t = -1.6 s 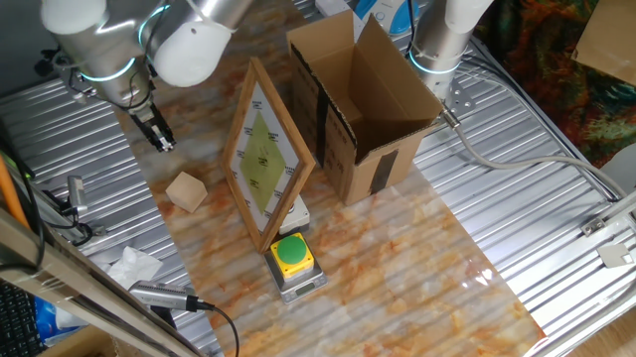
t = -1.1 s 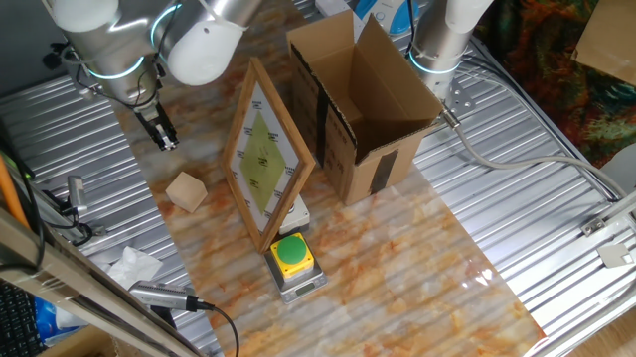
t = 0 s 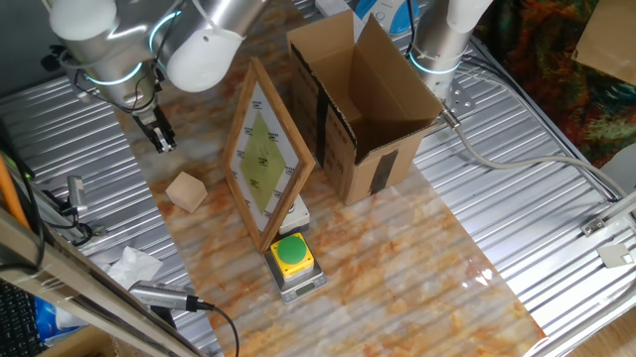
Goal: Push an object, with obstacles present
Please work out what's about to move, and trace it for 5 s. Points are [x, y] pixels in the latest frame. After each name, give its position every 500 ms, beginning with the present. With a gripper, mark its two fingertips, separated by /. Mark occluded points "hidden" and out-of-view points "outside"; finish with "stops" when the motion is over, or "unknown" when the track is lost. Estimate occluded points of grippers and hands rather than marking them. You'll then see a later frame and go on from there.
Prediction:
gripper: [170, 149]/[170, 149] [164, 157]/[164, 157] [161, 162]/[161, 162] [157, 167]/[157, 167] [157, 169]/[157, 169] [156, 173]/[156, 173] [155, 175]/[155, 175] [152, 181]/[152, 181] stops

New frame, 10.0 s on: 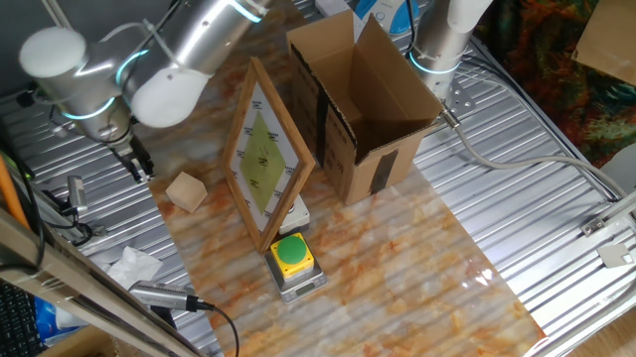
gripper: [153, 179]/[153, 179] [152, 180]/[152, 180] [162, 178]/[162, 178] [167, 181]/[167, 181] stops

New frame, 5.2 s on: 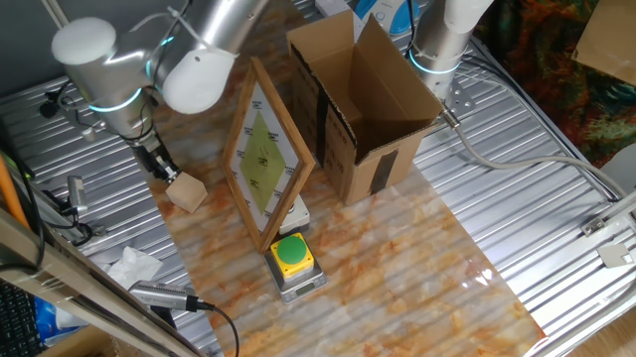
wooden cube: [186, 192] [186, 192] [186, 192] [190, 195] [194, 198] [195, 199] [196, 199] [198, 202] [203, 207] [209, 212] [214, 216]
gripper: [170, 184]/[170, 184] [171, 183]/[171, 183] [174, 181]/[174, 181] [178, 184]/[178, 184] [180, 192]/[180, 192] [181, 193]/[181, 193] [181, 193]/[181, 193] [183, 197]/[183, 197] [188, 203]/[188, 203] [195, 213]/[195, 213] [198, 220]/[198, 220]

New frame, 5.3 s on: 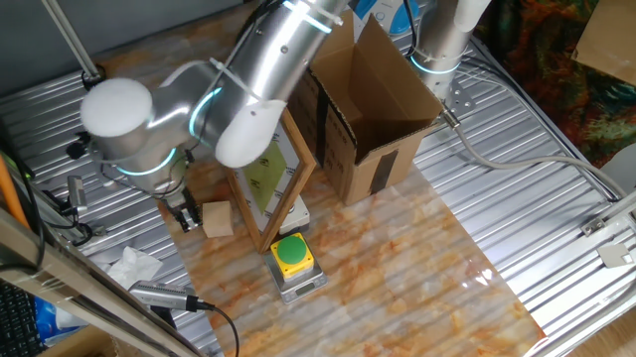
gripper: [193, 223]/[193, 223] [180, 209]/[180, 209] [171, 193]/[171, 193] [163, 191]/[163, 191] [157, 191]/[157, 191] [161, 187]/[161, 187] [170, 183]/[170, 183] [179, 184]/[179, 184] [184, 193]/[184, 193] [187, 200]/[187, 200] [191, 208]/[191, 208]

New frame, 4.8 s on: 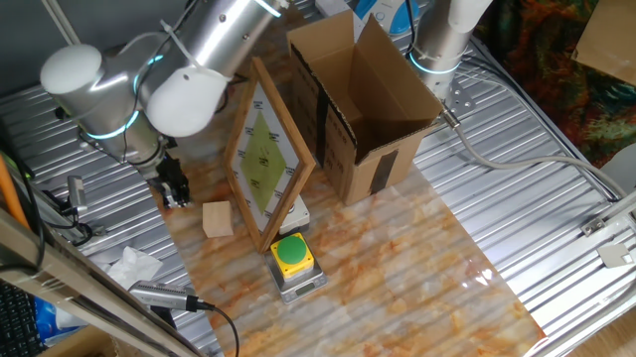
gripper: [189, 204]/[189, 204] [193, 210]/[193, 210] [196, 214]/[196, 214] [196, 220]/[196, 220] [194, 227]/[194, 227] [188, 221]/[188, 221] [183, 207]/[183, 207] [179, 191]/[179, 191] [175, 186]/[175, 186] [158, 196]/[158, 196] [158, 196]/[158, 196]

